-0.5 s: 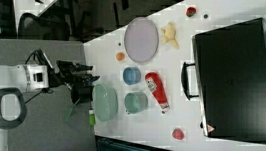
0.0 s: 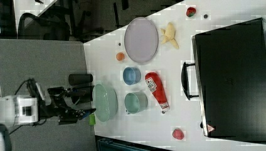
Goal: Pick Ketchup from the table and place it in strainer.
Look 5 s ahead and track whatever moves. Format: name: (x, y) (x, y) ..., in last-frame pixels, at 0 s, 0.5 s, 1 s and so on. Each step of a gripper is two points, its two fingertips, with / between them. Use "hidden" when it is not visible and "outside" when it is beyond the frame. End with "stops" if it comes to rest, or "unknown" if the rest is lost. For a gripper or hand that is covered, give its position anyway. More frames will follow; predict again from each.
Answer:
red ketchup bottle: (157, 91) (157, 91) (157, 91) (157, 91) (157, 91) (157, 91) (155, 90) (138, 89) (100, 88) (92, 91) (98, 96)
black robot gripper: (87, 92)/(96, 110) (105, 90)/(112, 103) (123, 88)/(129, 96) (141, 86)/(146, 89) (149, 86)/(155, 88) (157, 86)/(162, 88) (155, 86)/(160, 88) (138, 87)/(144, 88) (98, 86)/(105, 87) (89, 90)/(95, 90) (95, 96)/(100, 96)

